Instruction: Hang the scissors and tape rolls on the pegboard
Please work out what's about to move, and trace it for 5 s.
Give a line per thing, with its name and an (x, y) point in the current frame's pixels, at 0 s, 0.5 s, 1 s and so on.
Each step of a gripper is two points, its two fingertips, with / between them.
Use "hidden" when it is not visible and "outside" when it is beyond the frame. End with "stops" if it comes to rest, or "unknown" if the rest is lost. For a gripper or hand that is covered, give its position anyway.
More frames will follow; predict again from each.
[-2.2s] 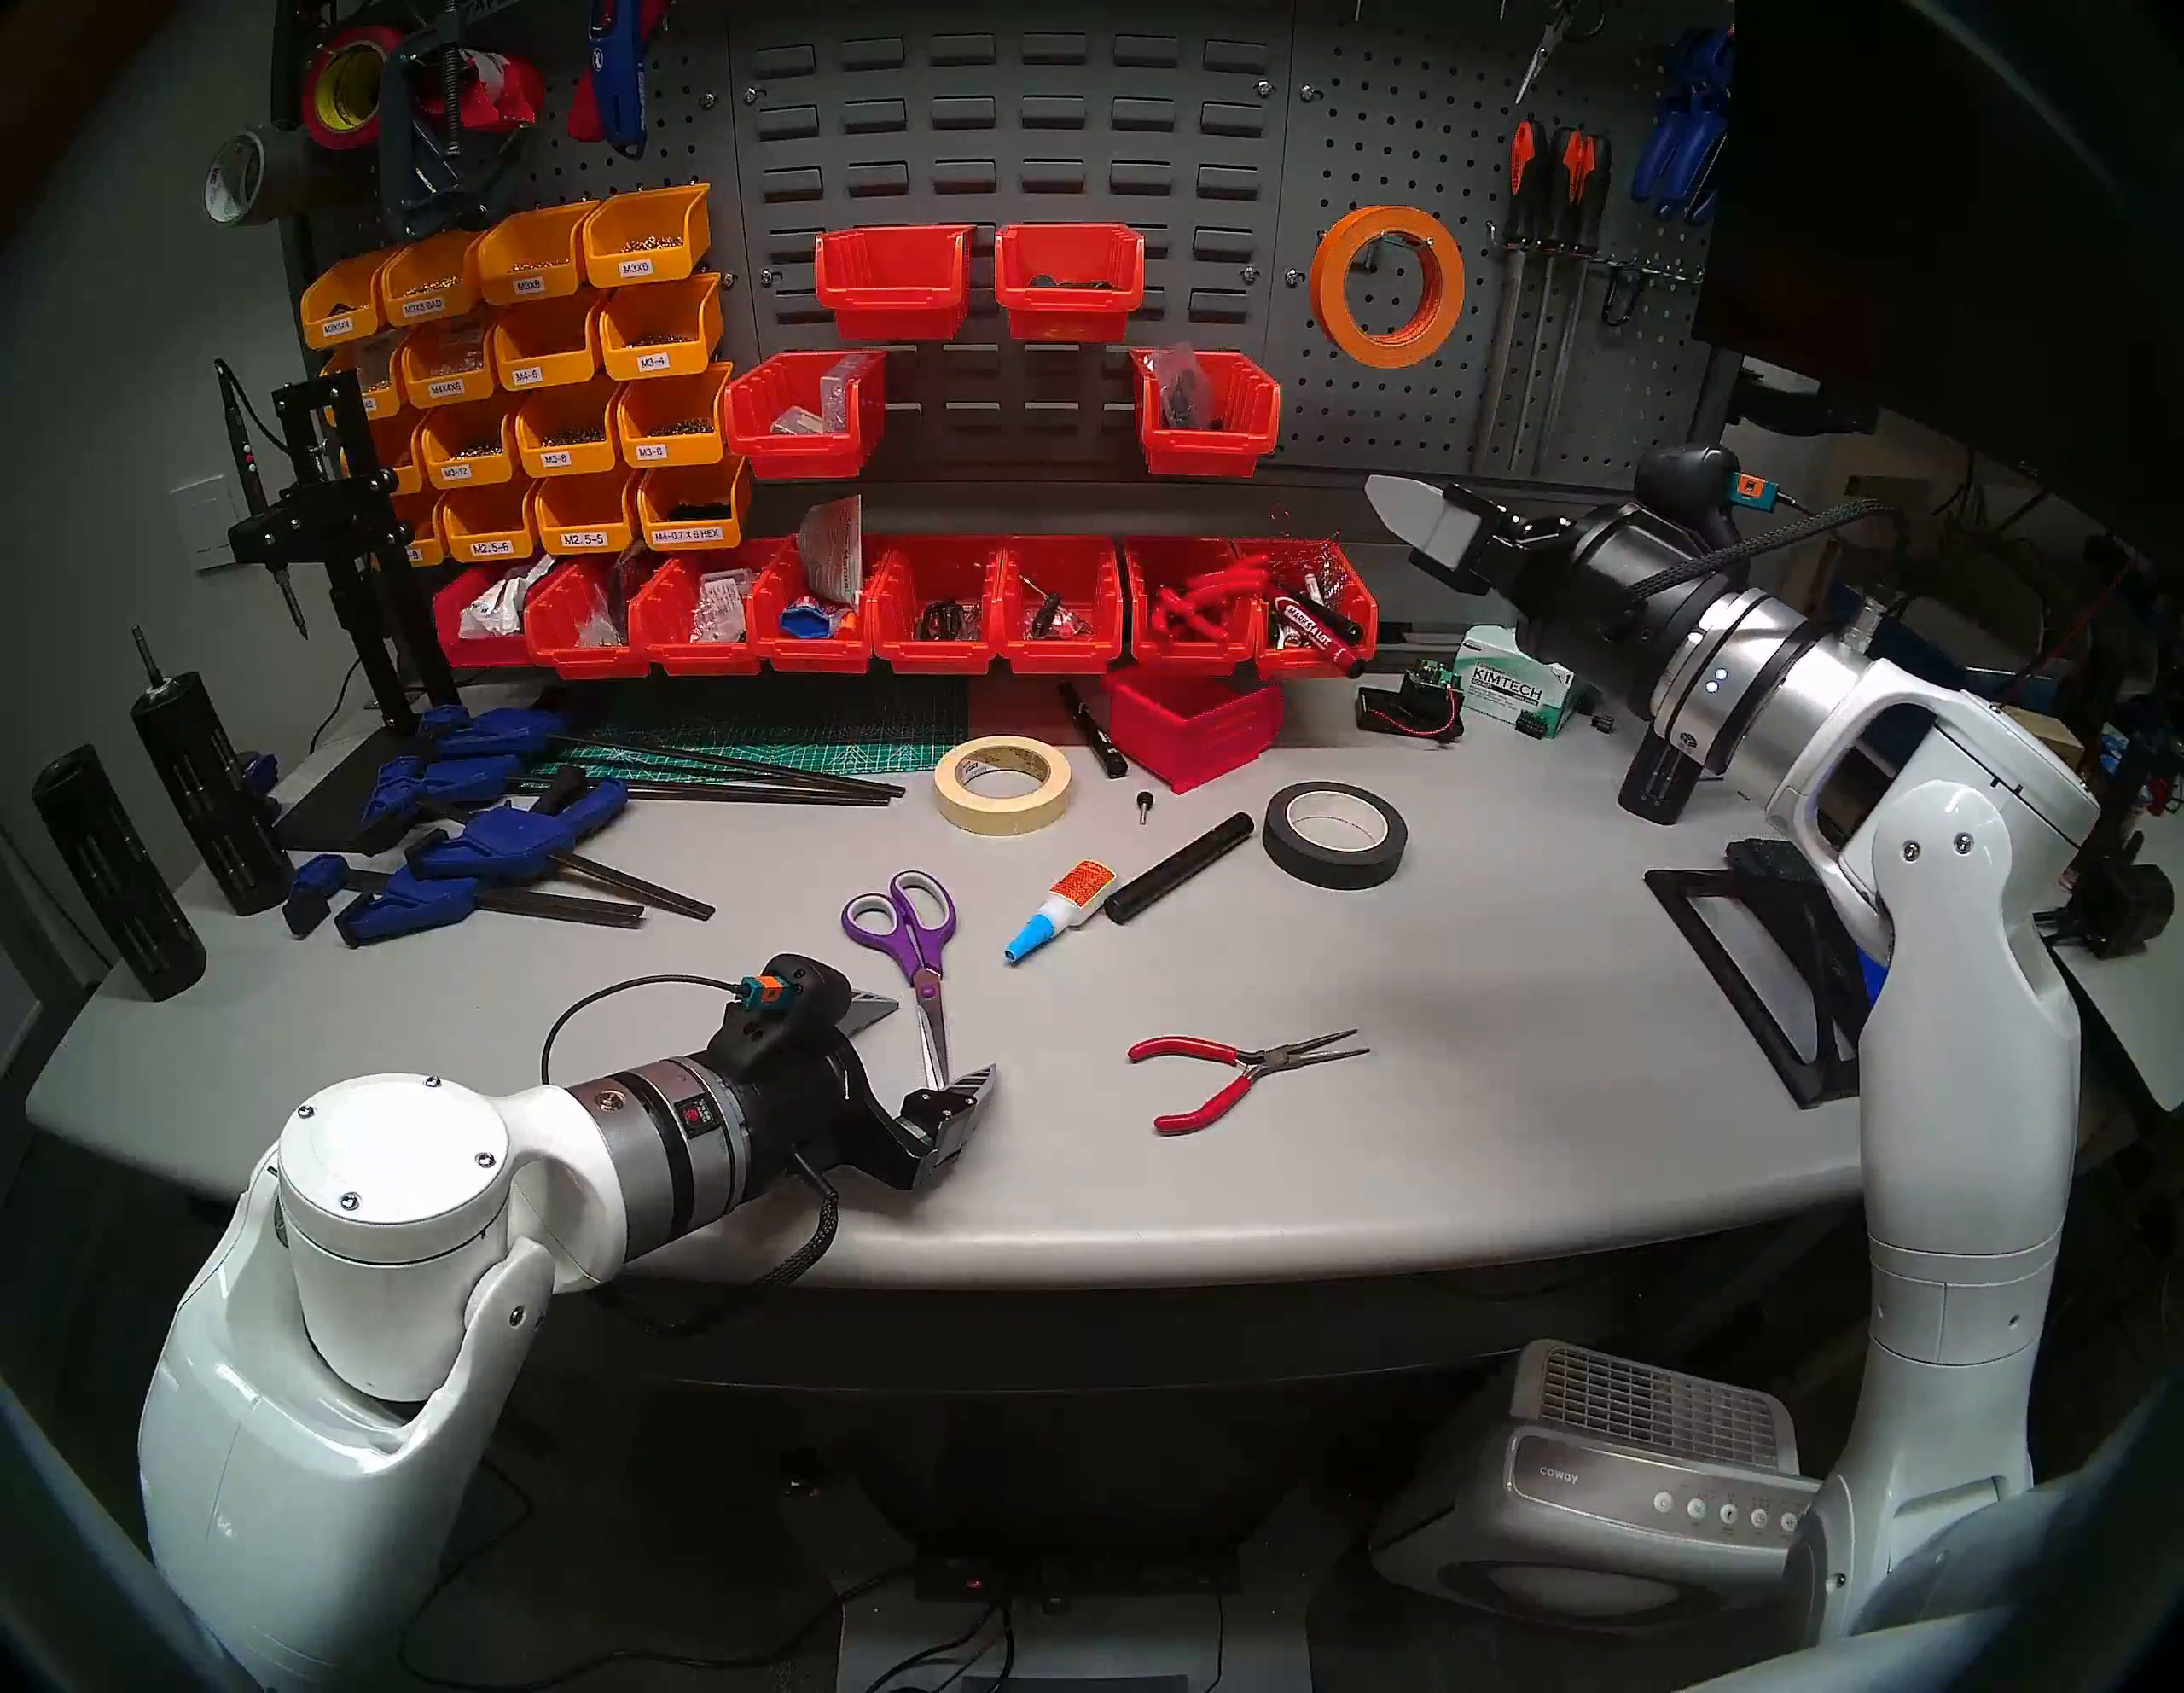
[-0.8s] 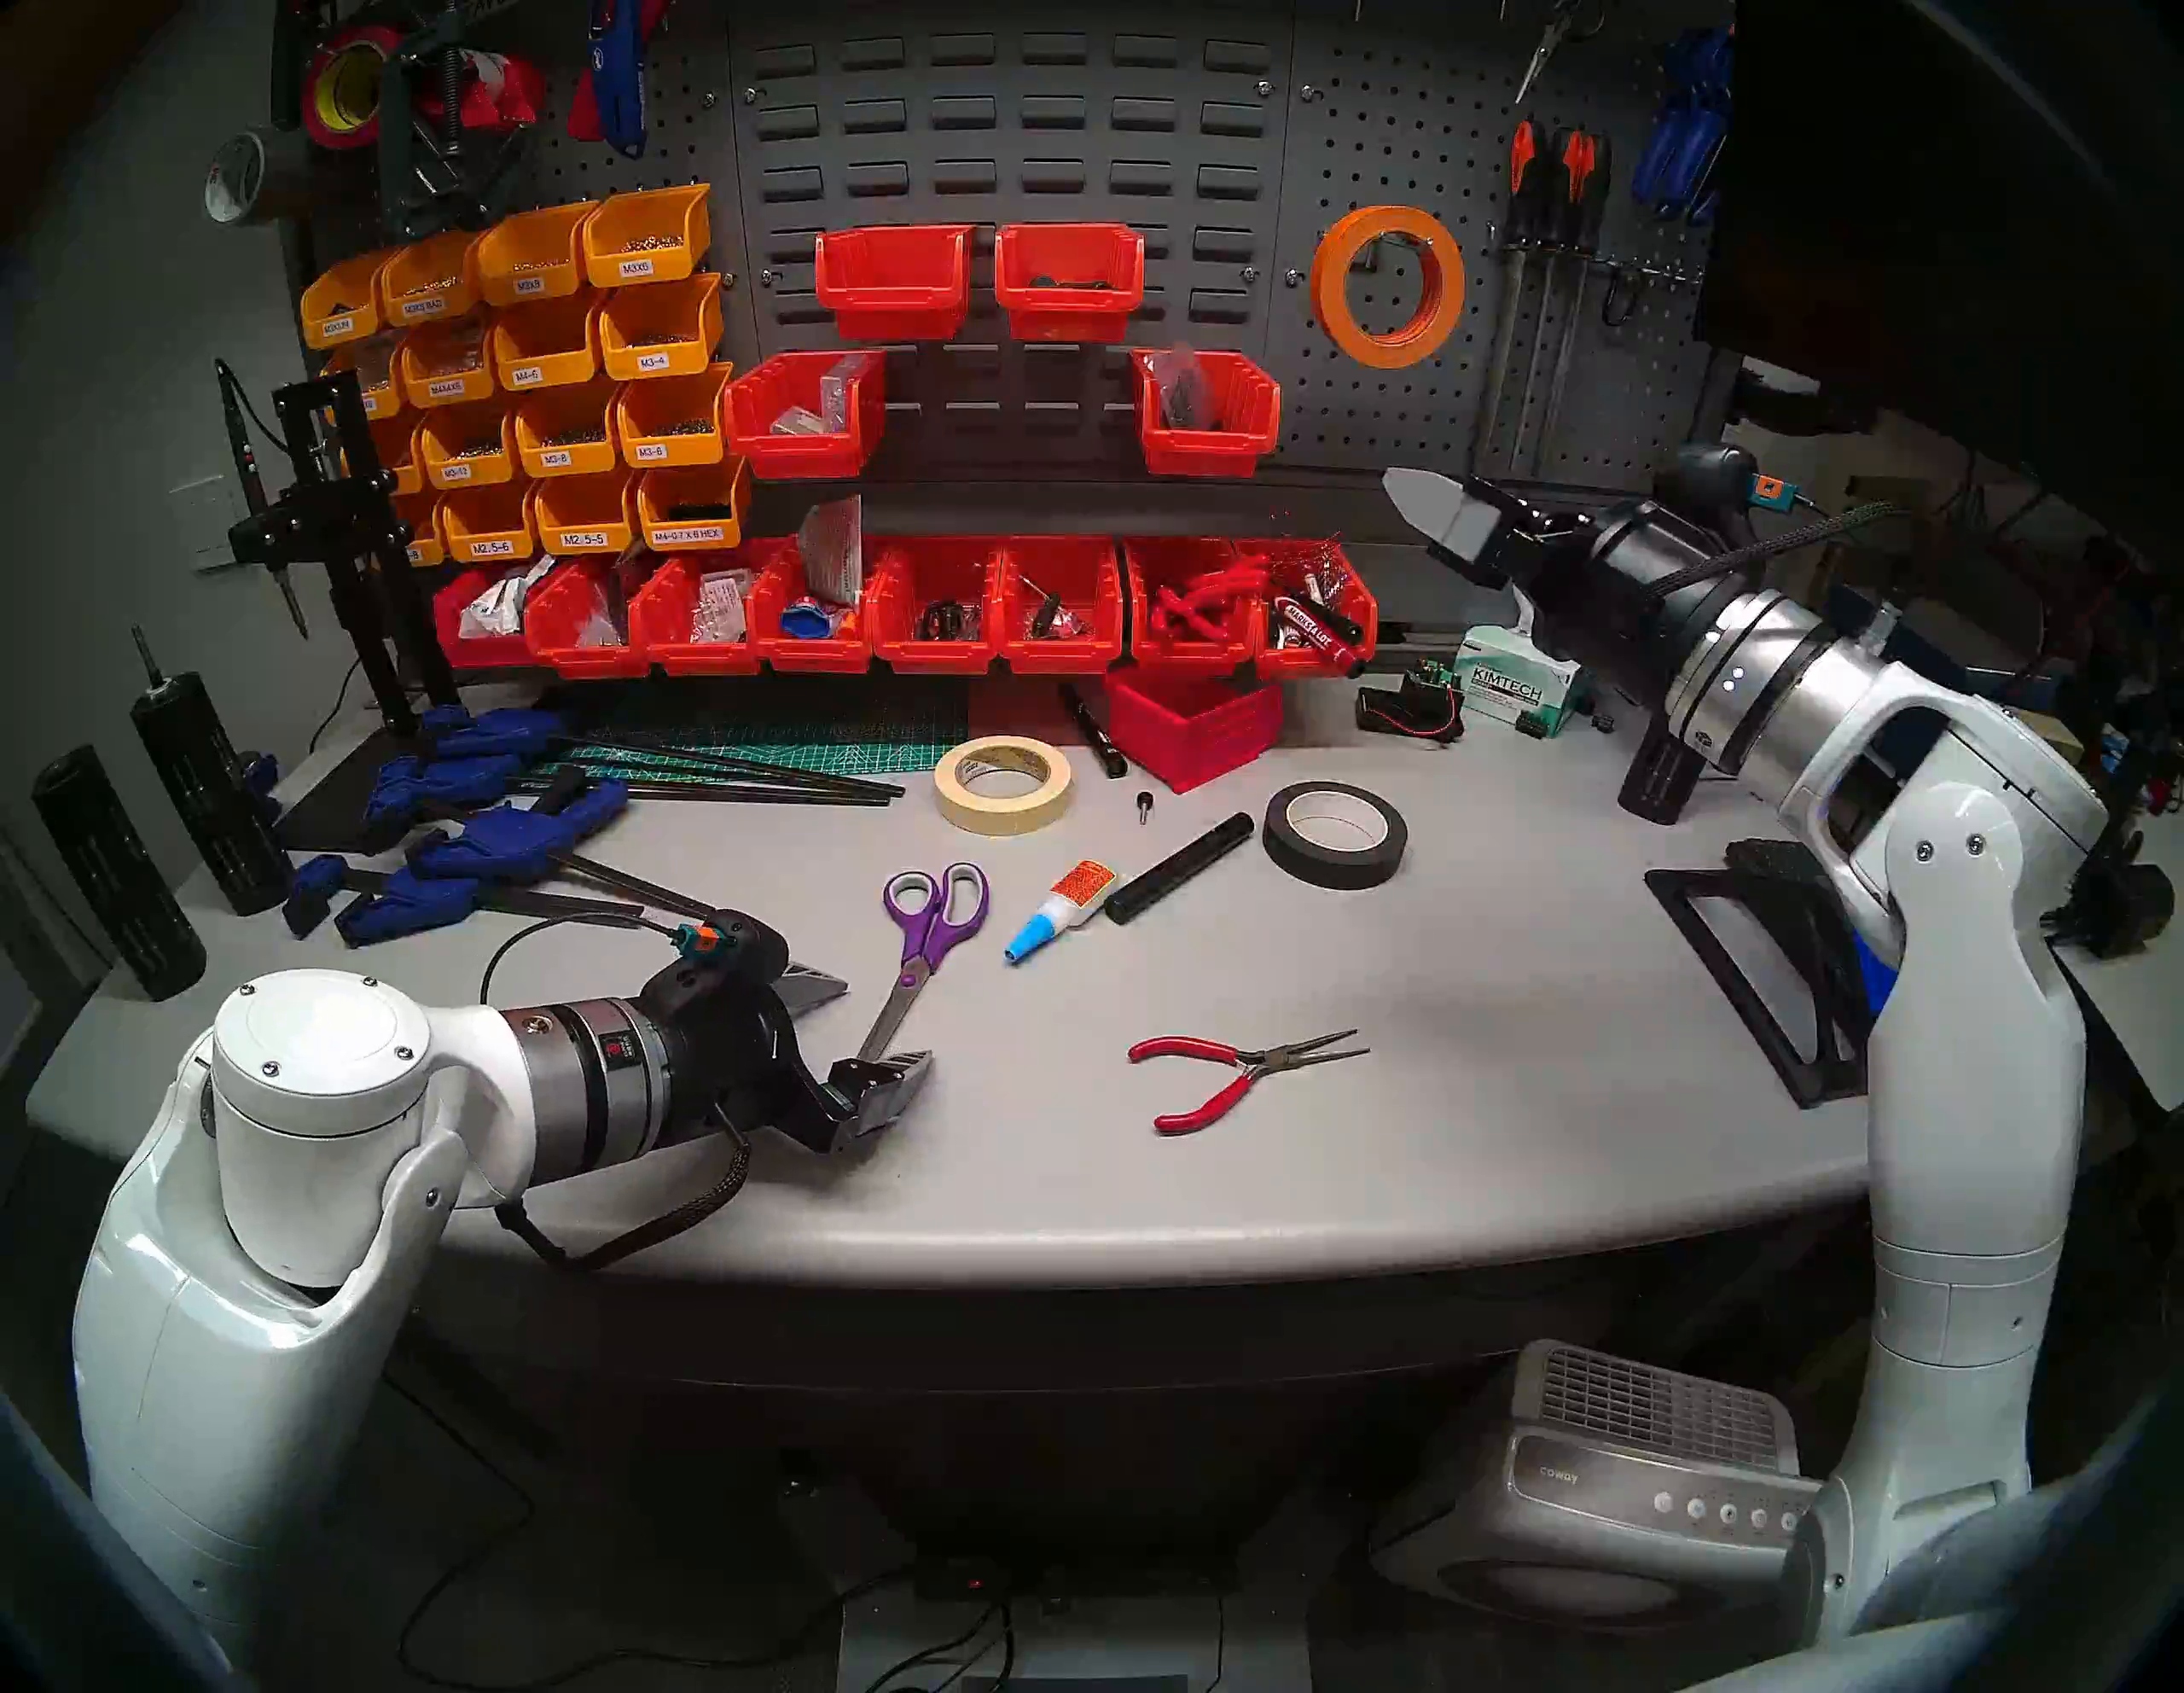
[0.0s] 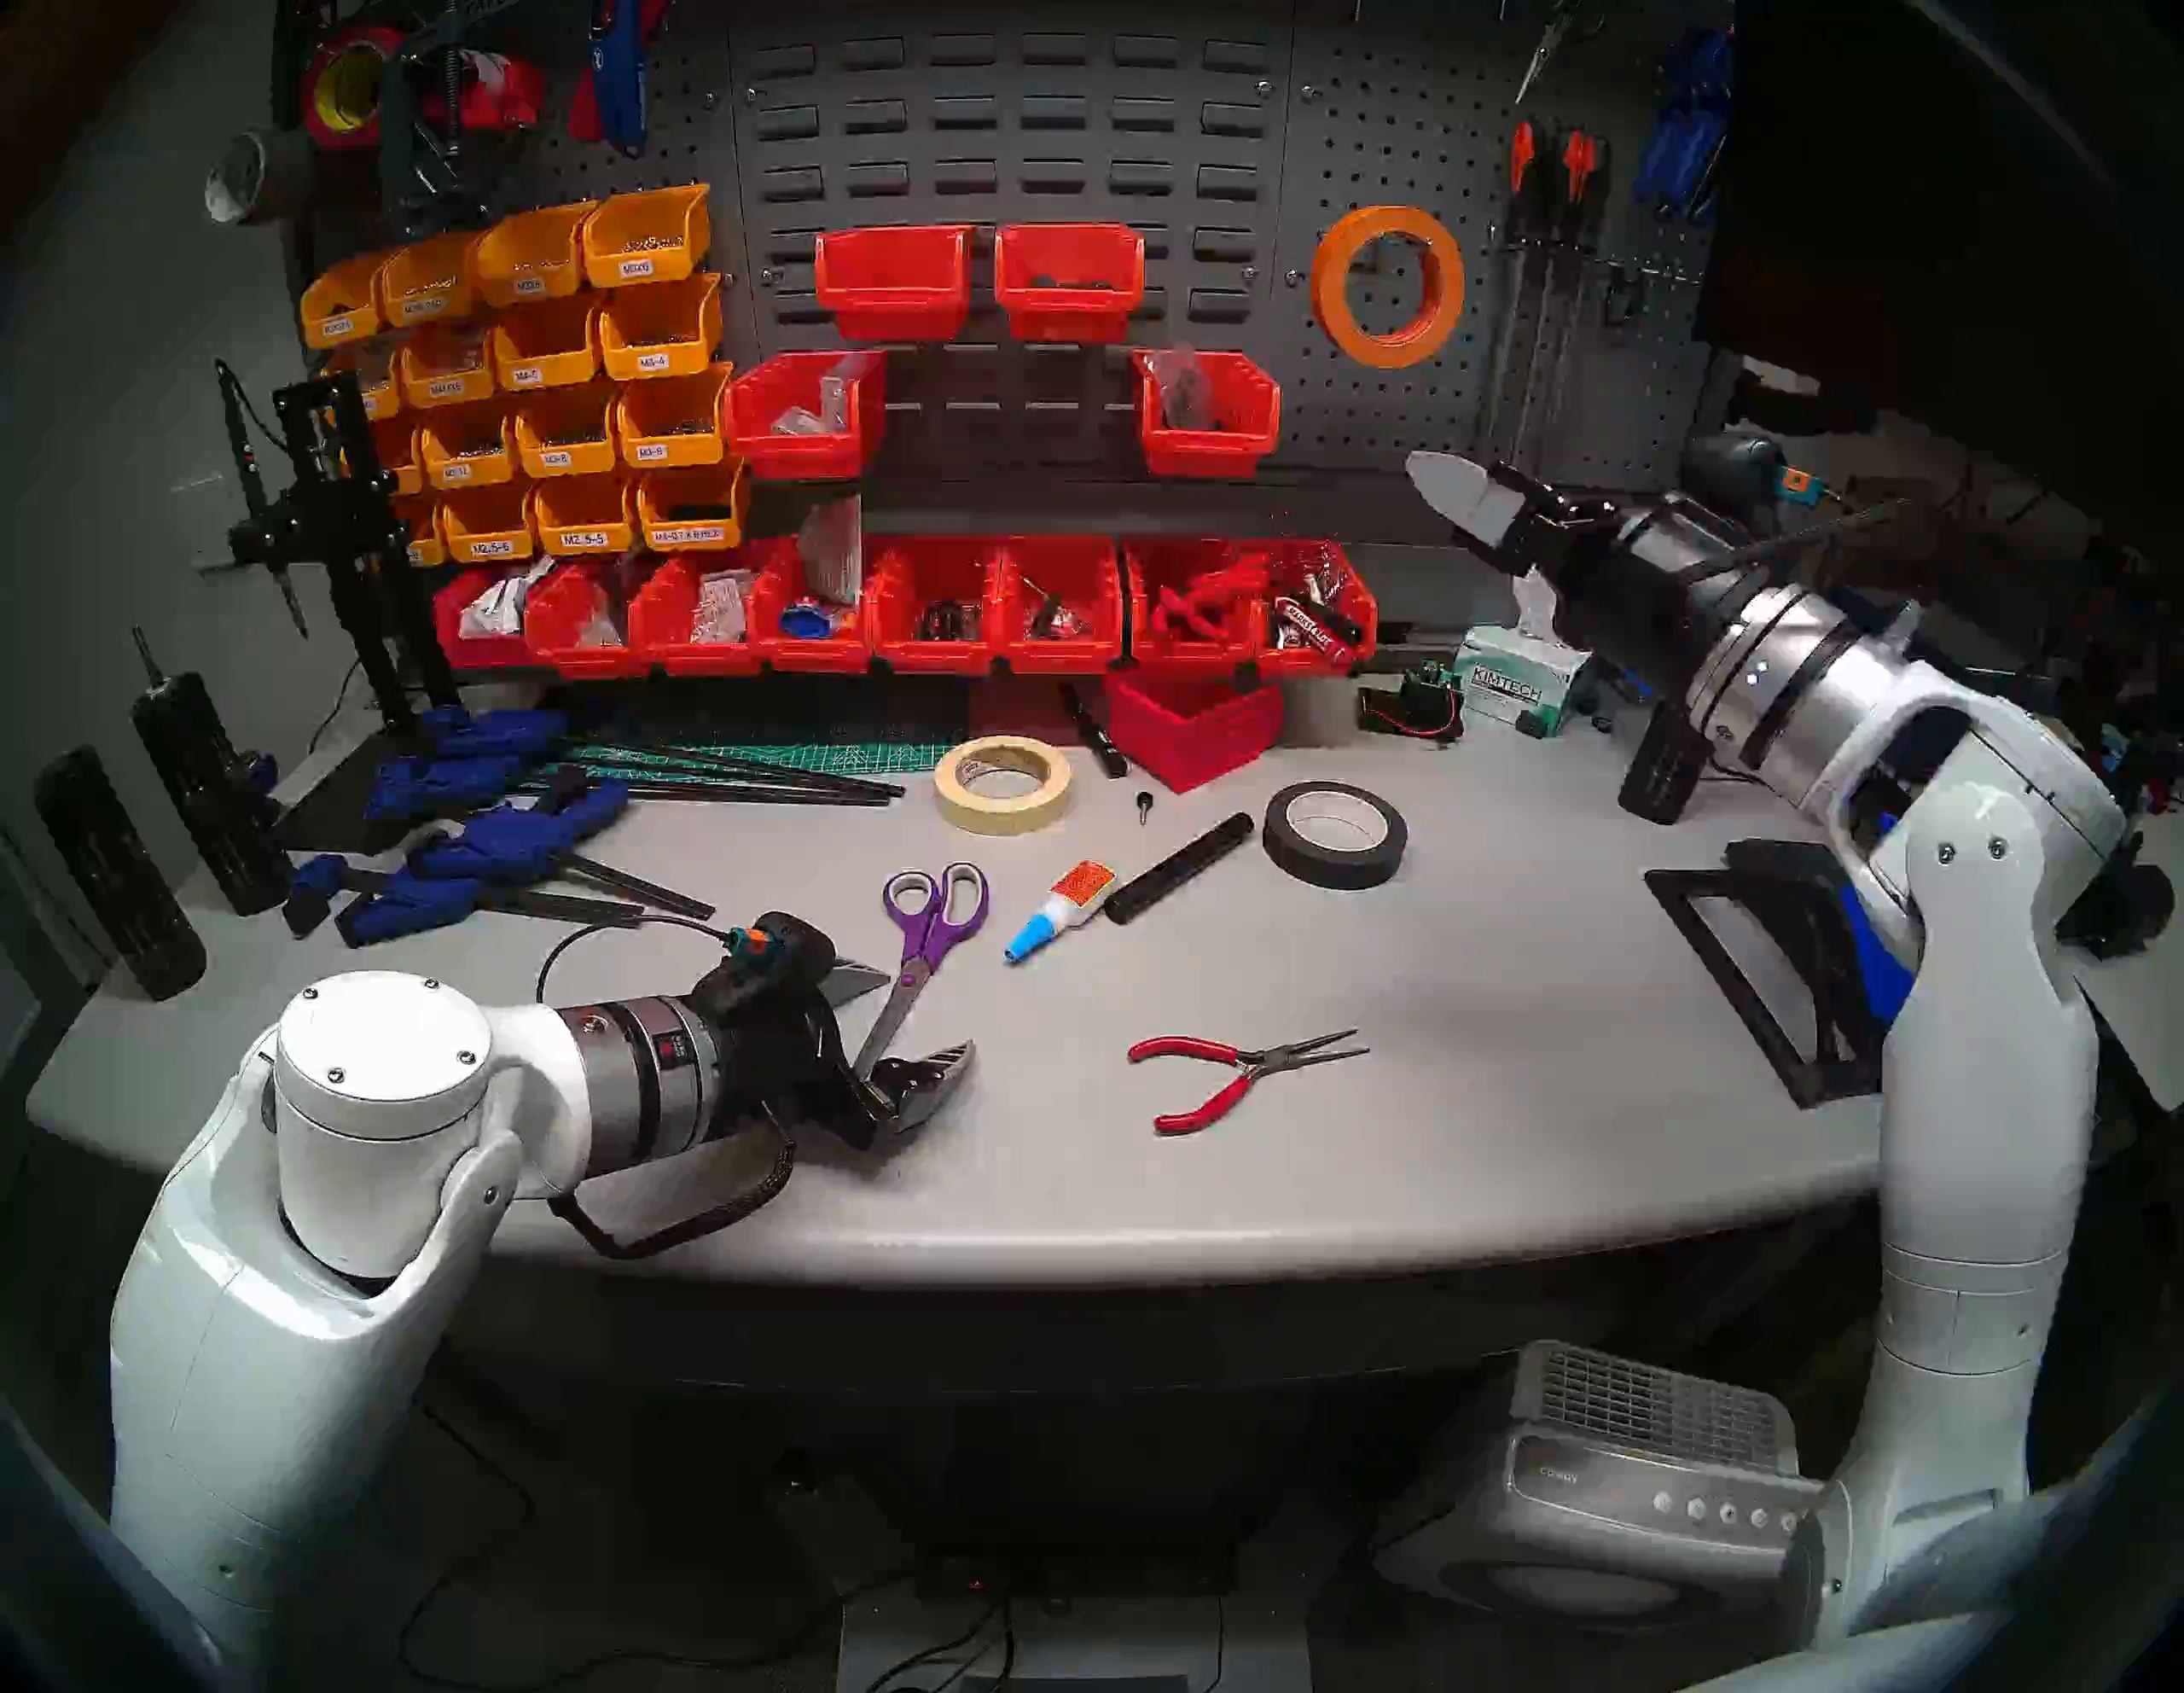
purple-handled scissors: (918, 946) (962, 956) (925, 928) (929, 922) (932, 918) (932, 918) (932, 918) (941, 921) (950, 923) (954, 918) (949, 901)
robot's left gripper: (839, 990)/(918, 1067) (845, 1003)/(881, 1037) (833, 984)/(839, 989) (814, 876)/(818, 878) (791, 824)/(795, 827) (767, 886)/(856, 942) (787, 940)/(868, 1000) (811, 941)/(887, 1003) (834, 921)/(908, 983) (872, 949)/(896, 970) (877, 932)/(882, 937)
robot's right gripper: (1548, 525)/(1481, 500) (1546, 528)/(1478, 502) (1533, 532)/(1465, 507) (1512, 535)/(1443, 510) (1494, 529)/(1426, 505) (1501, 522)/(1433, 497) (1515, 513)/(1447, 487) (1518, 512)/(1451, 486) (1523, 513)/(1456, 487) stops

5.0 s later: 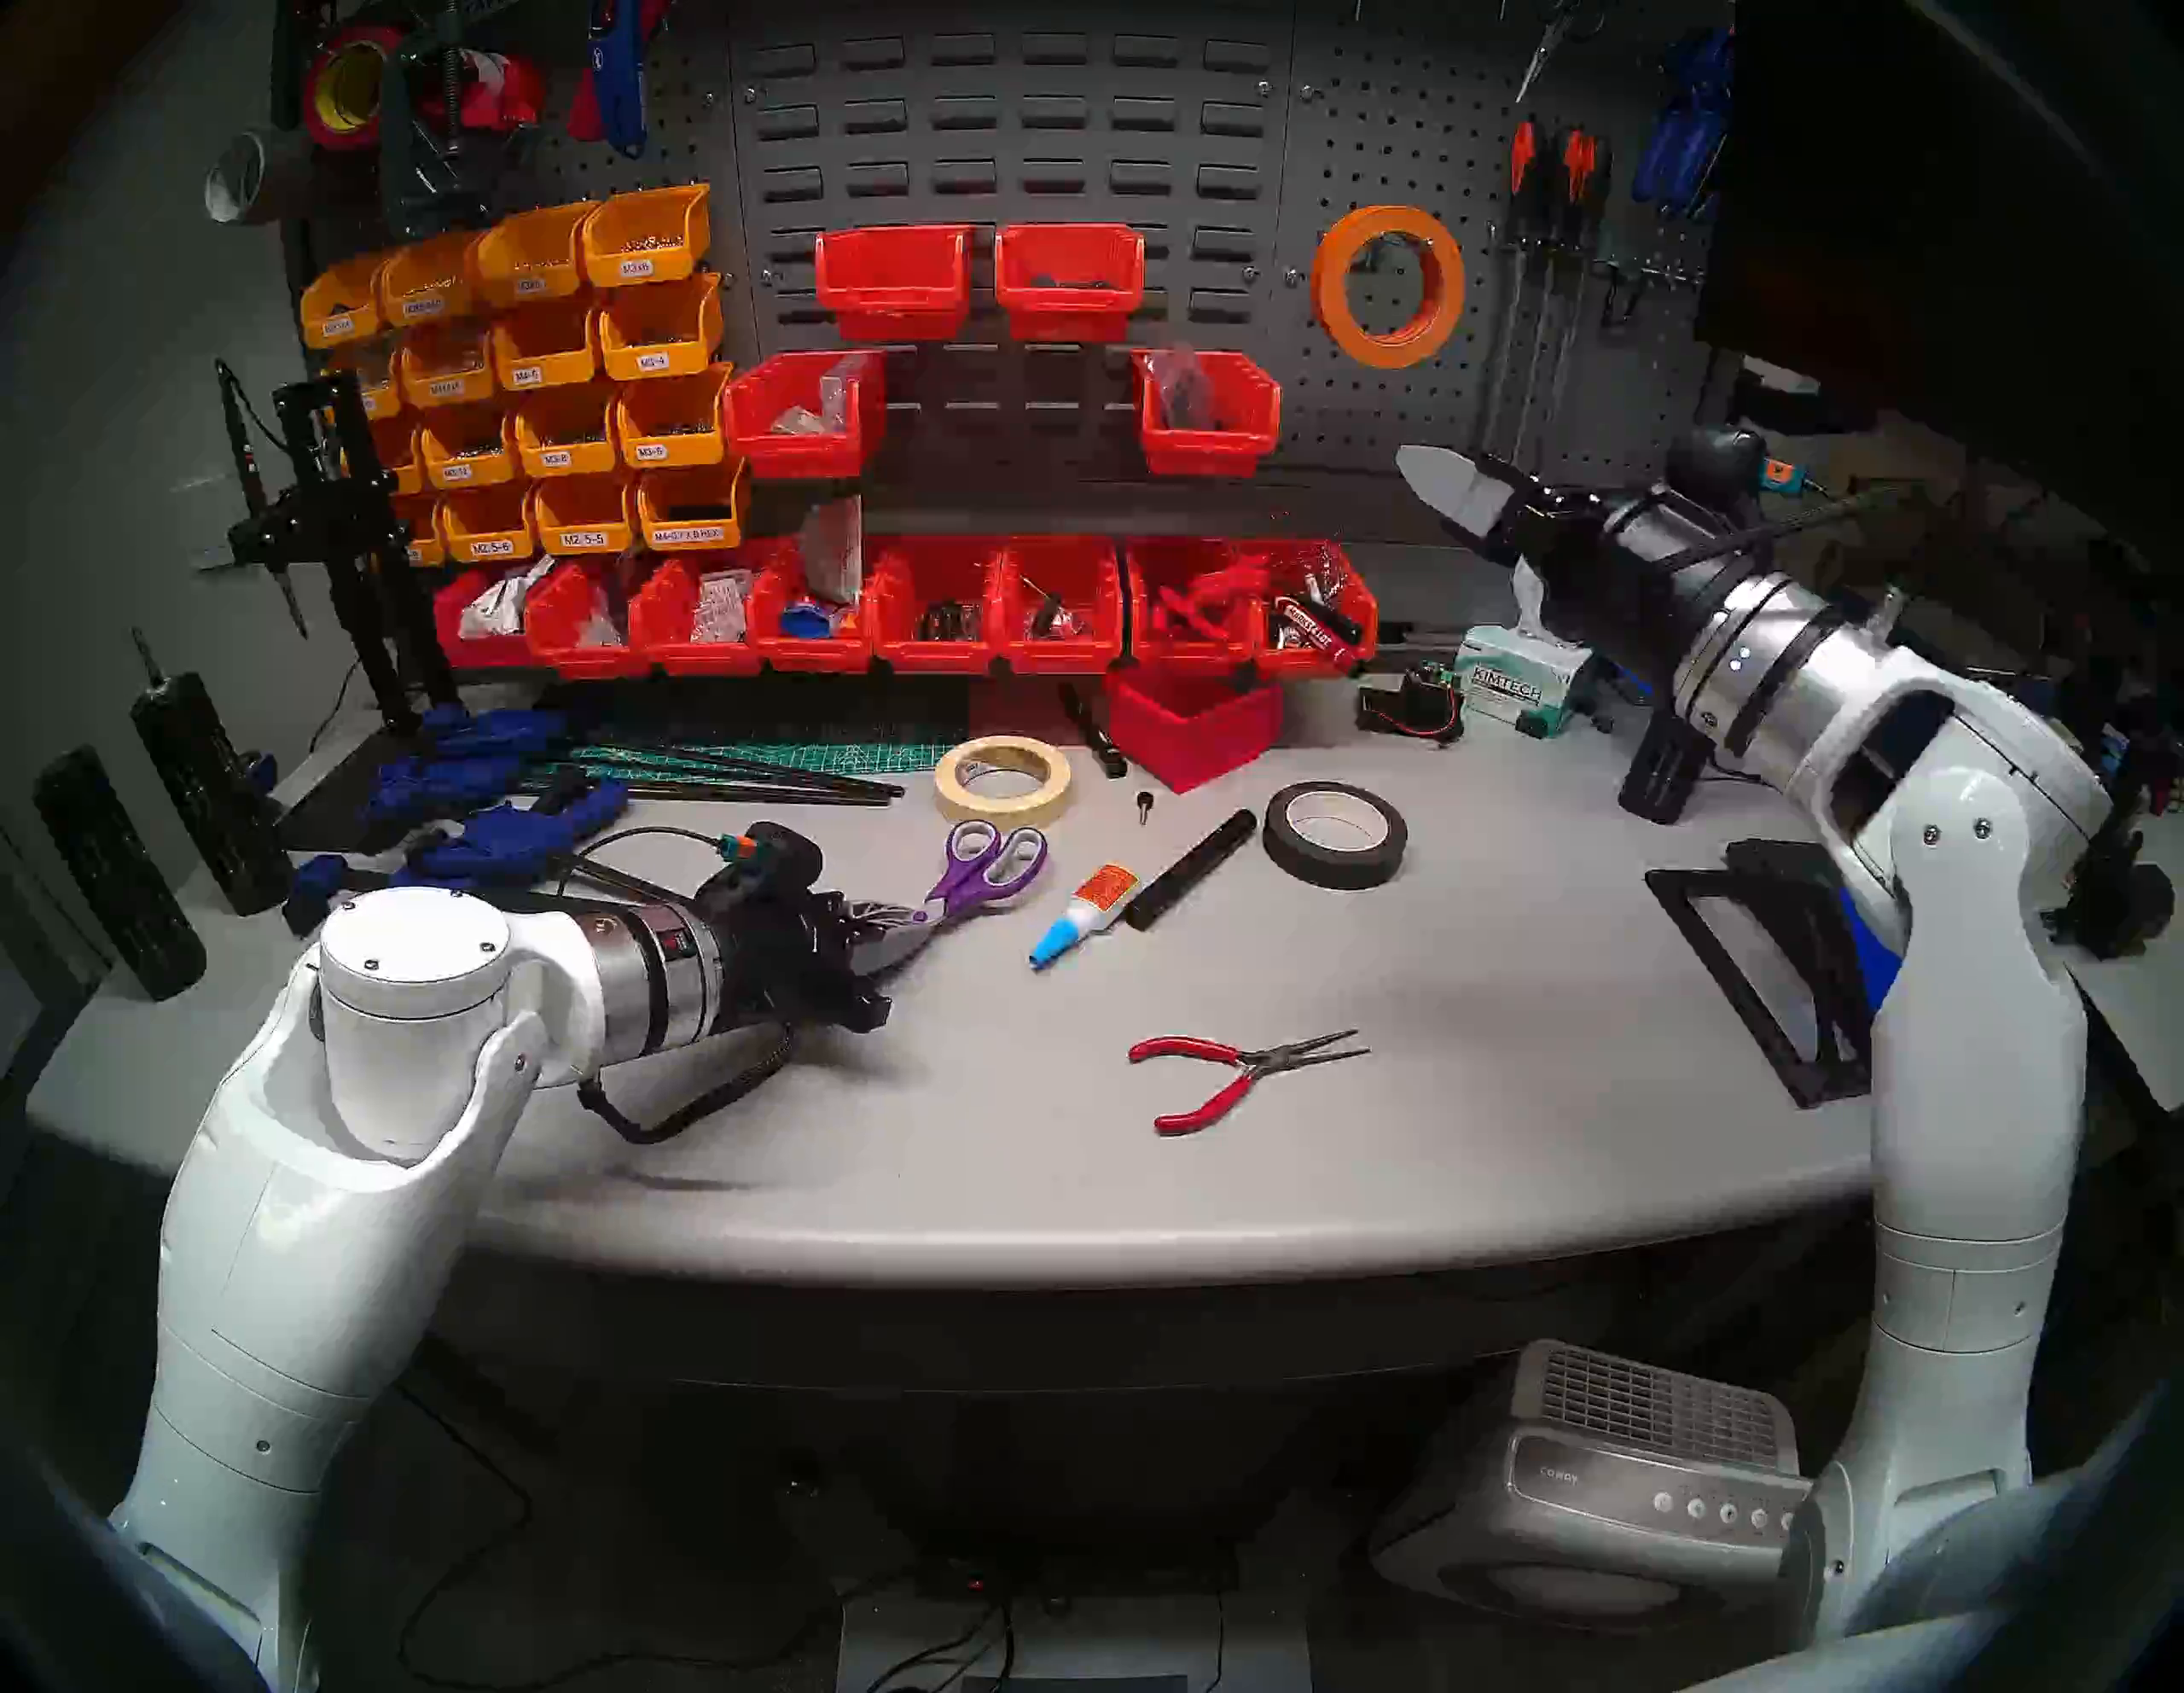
purple-handled scissors: (949, 901) (923, 771) (907, 601) (914, 482) (945, 451) (945, 451) (955, 441) (965, 431) (972, 429) (978, 434) (1009, 429)
robot's left gripper: (877, 932)/(882, 937) (850, 835)/(856, 838) (822, 654)/(829, 657) (842, 562)/(850, 564) (874, 549)/(882, 551) (875, 560)/(883, 562) (865, 552)/(874, 554) (882, 540)/(890, 542) stops
robot's right gripper: (1536, 519)/(1469, 492) (1502, 528)/(1435, 503) (1455, 529)/(1389, 506) (1408, 523)/(1346, 494) (1316, 513)/(1270, 470) (1207, 477)/(1173, 425) (1126, 503)/(1088, 451) (1067, 510)/(1025, 460) (1048, 494)/(1017, 459) (1021, 495)/(985, 461) (1020, 467)/(1019, 466)

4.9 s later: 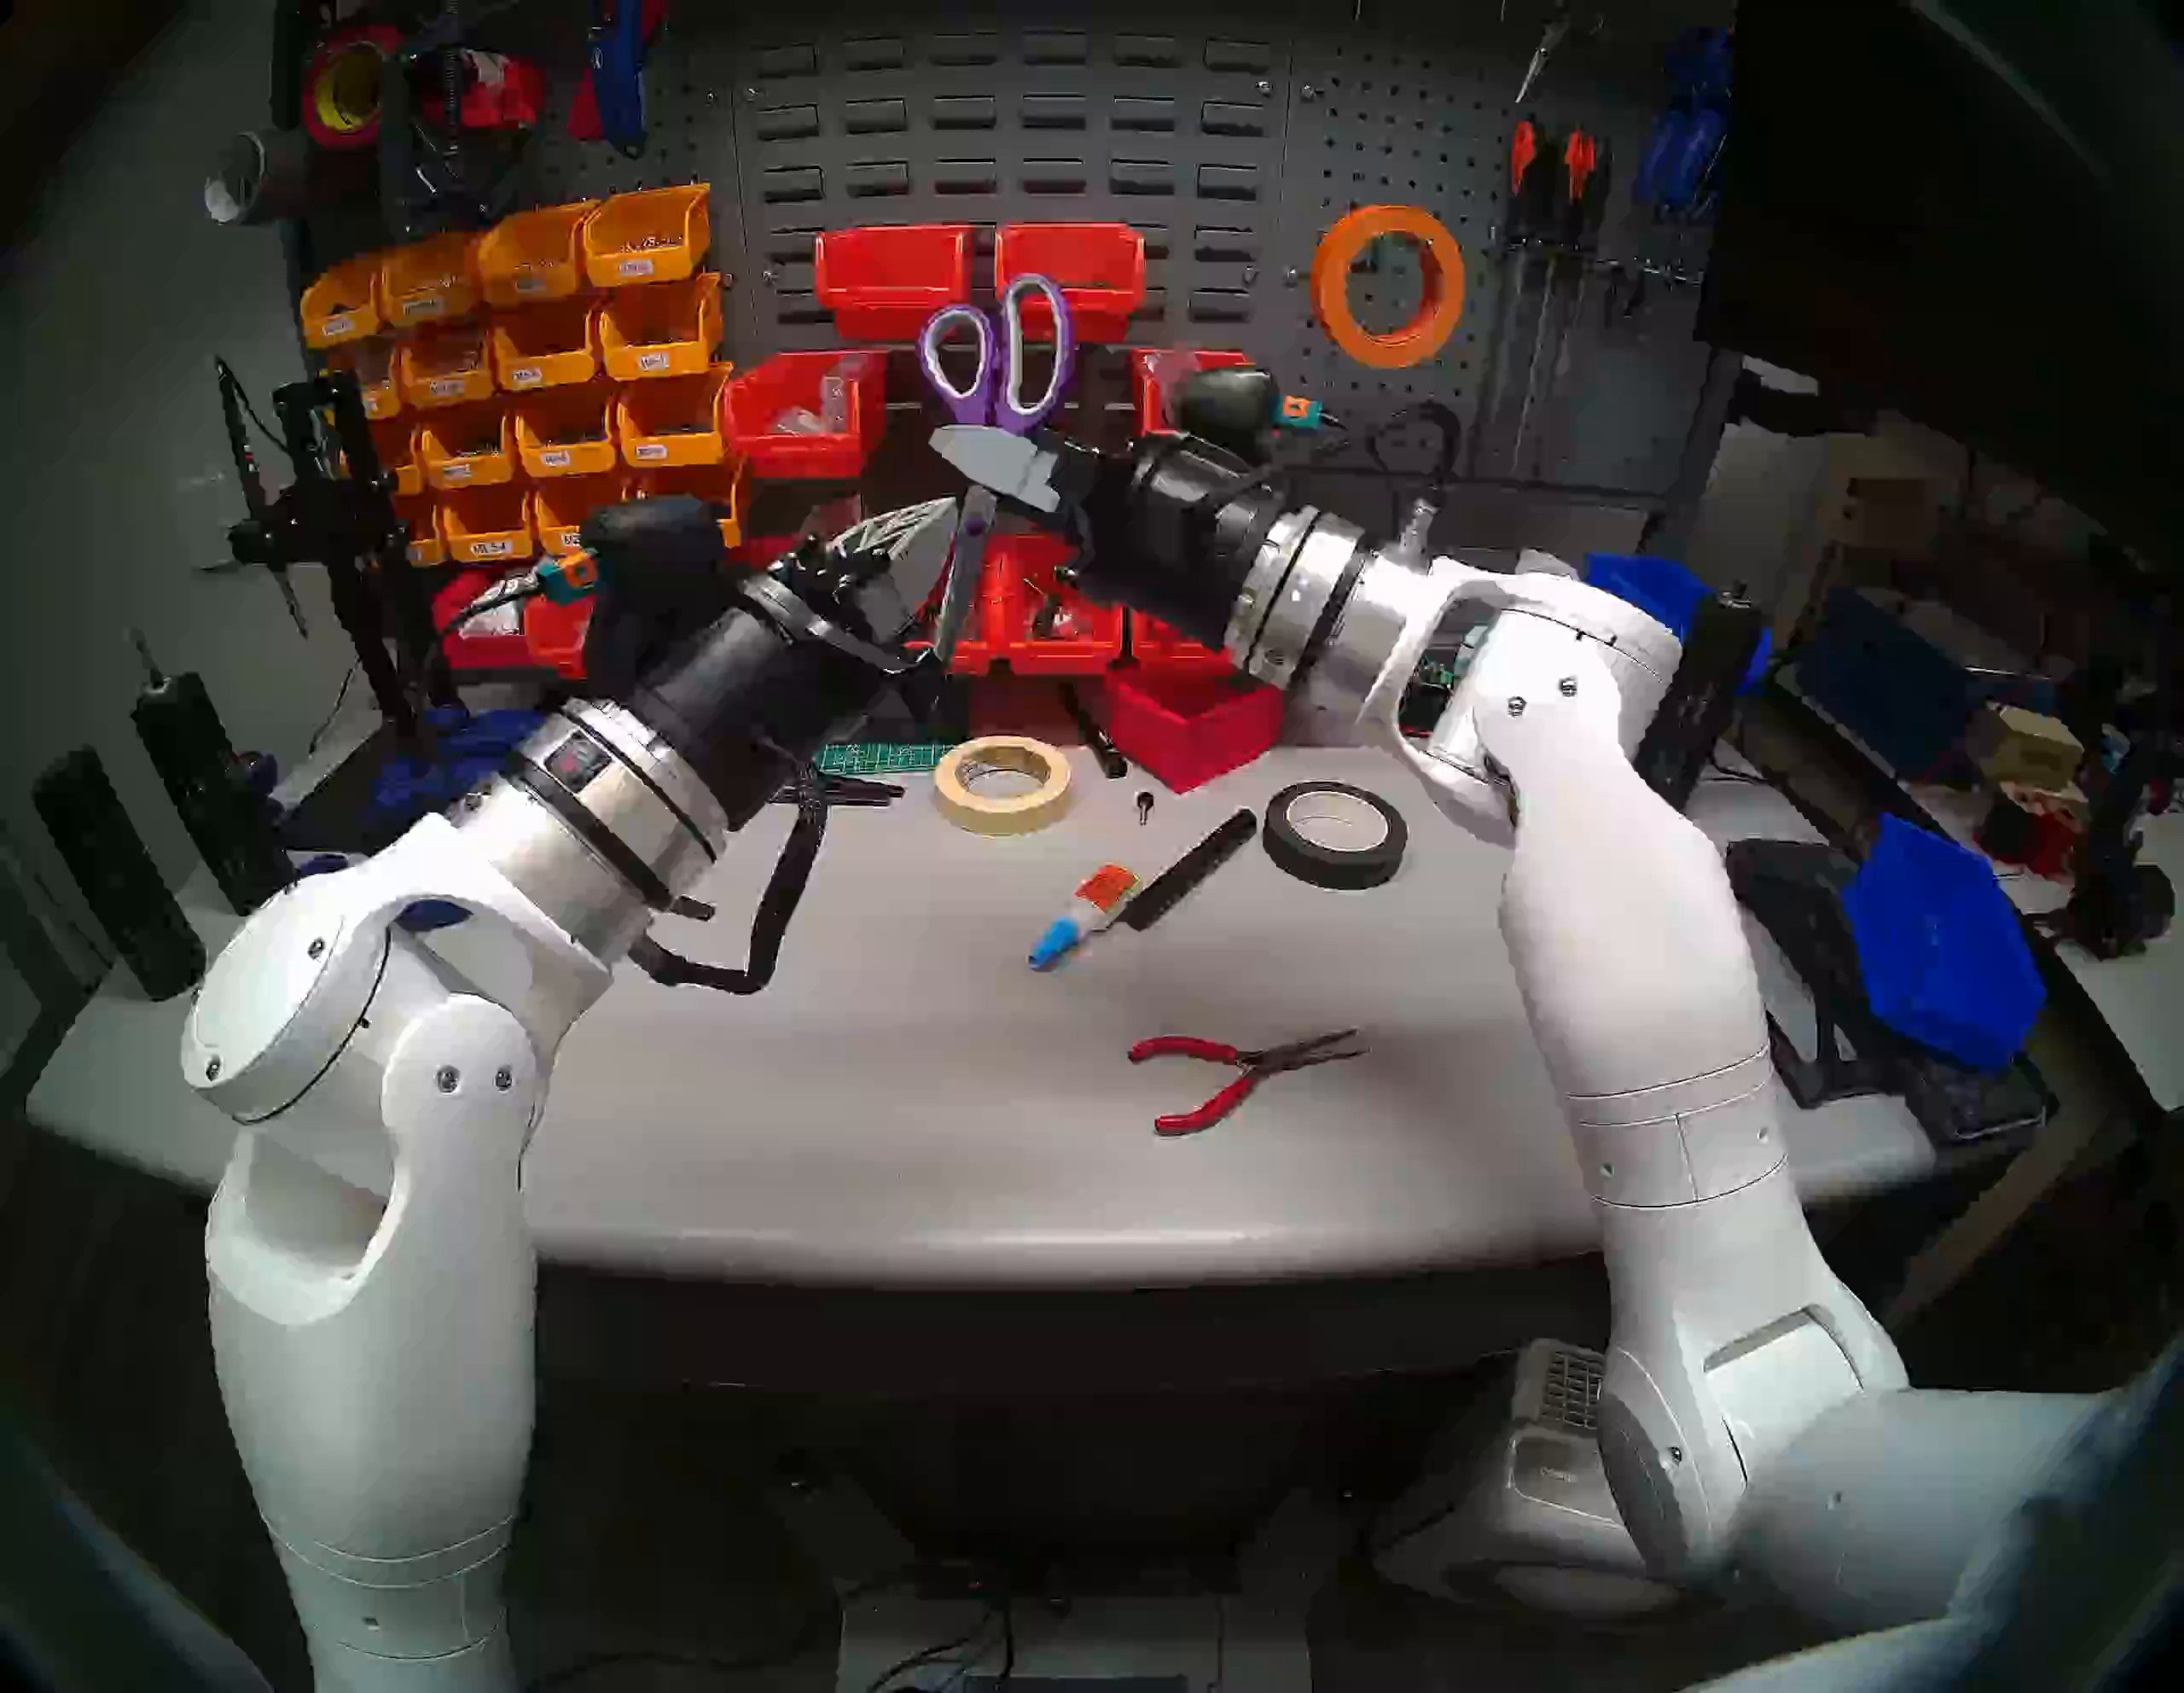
purple-handled scissors: (983, 437) (1114, 397) (1276, 396) (1375, 385) (1420, 347) (1426, 315) (1411, 314) (1413, 317) (1413, 305) stops
robot's left gripper: (889, 554)/(894, 554) (714, 538)/(827, 533) (605, 567)/(706, 535) (539, 612)/(630, 566) (488, 638)/(574, 584) (492, 632)/(577, 576) (484, 620)/(570, 562) (460, 617)/(545, 556) (452, 620)/(537, 558) (447, 620)/(531, 556) (458, 606)/(542, 542)
robot's right gripper: (1012, 474)/(1011, 473) (1127, 425)/(1126, 424) (1344, 415)/(1344, 413) (1406, 413)/(1406, 411) (1452, 359)/(1452, 358) (1471, 332)/(1471, 330) (1427, 330)/(1427, 329) (1439, 327)/(1439, 325) (1441, 309)/(1441, 307) stops

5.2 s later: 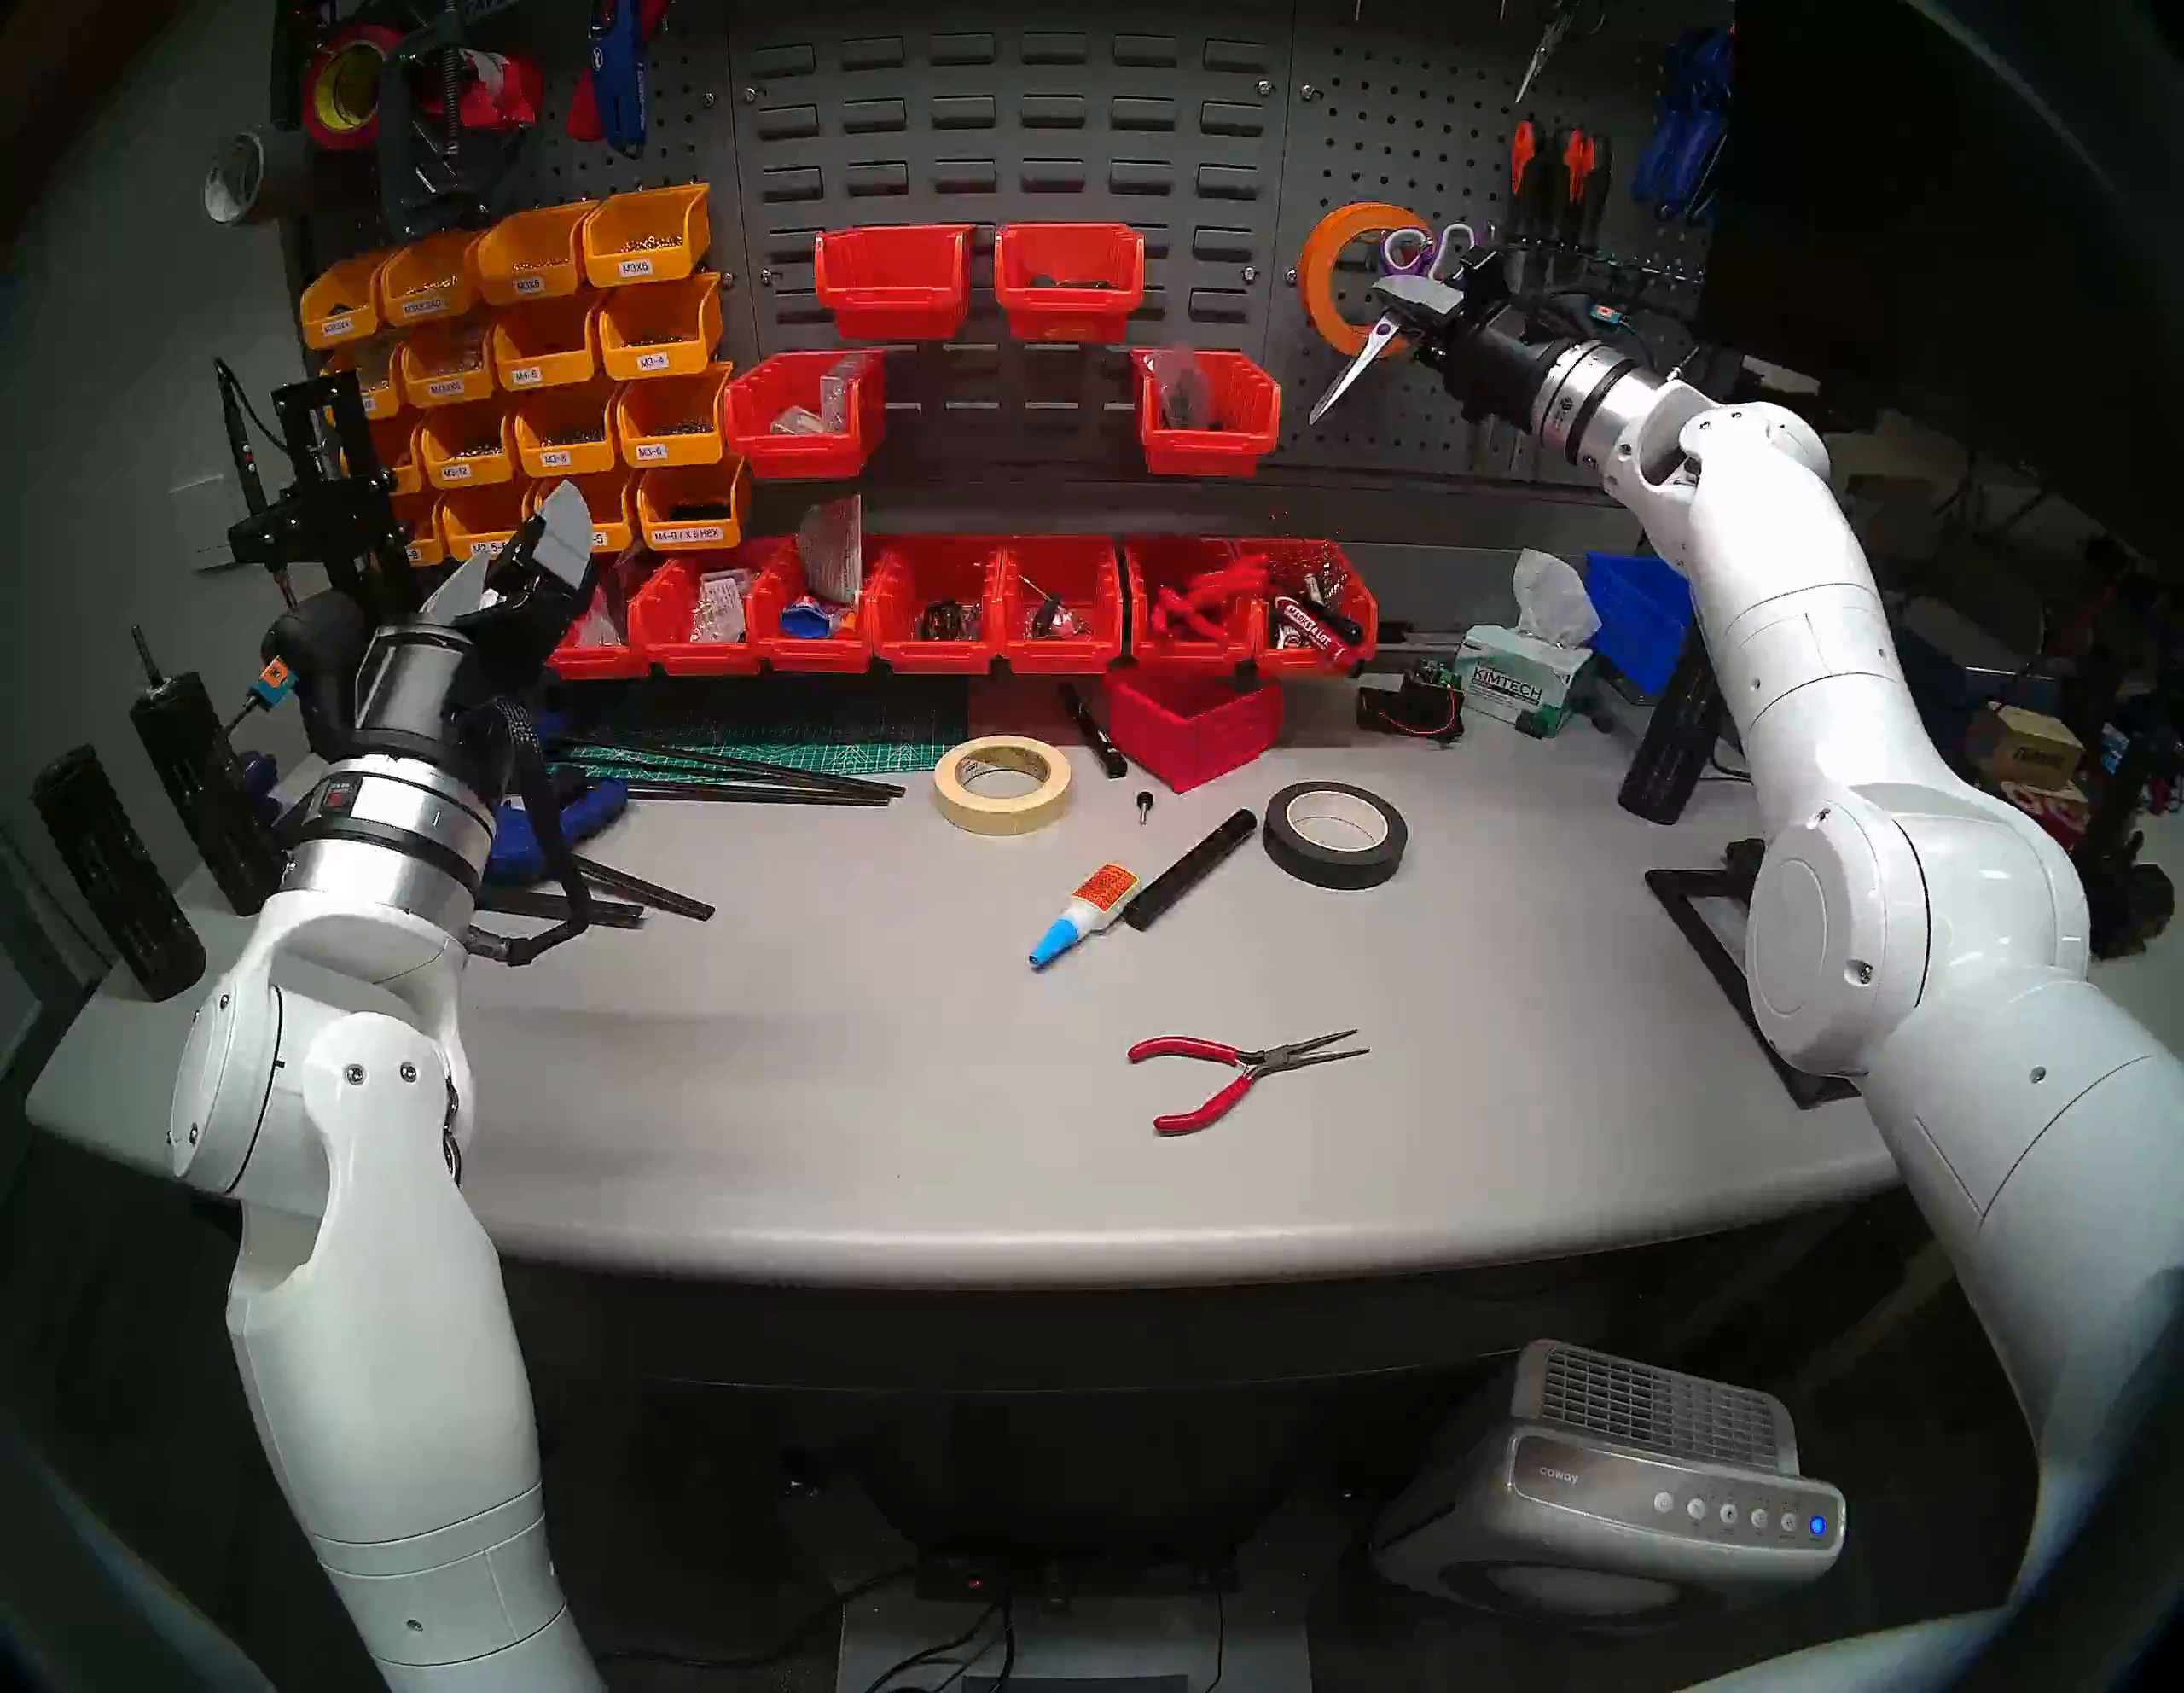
robot's left gripper: (458, 603)/(543, 539) (458, 598)/(543, 532) (466, 588)/(550, 521) (473, 572)/(557, 504) (474, 571)/(558, 501) (474, 569)/(557, 500) (458, 563)/(541, 492) (474, 562)/(559, 494) (494, 556)/(581, 492) stops
robot's right gripper: (1421, 307)/(1421, 304) (1419, 339)/(1417, 315) (1424, 365)/(1412, 316) (1432, 403)/(1399, 343) (1455, 383)/(1411, 343) (1442, 408)/(1392, 403) (1464, 452)/(1414, 461) (1439, 500)/(1397, 516) (1424, 545)/(1391, 571) (1365, 583)/(1340, 626) (1324, 603)/(1295, 667)

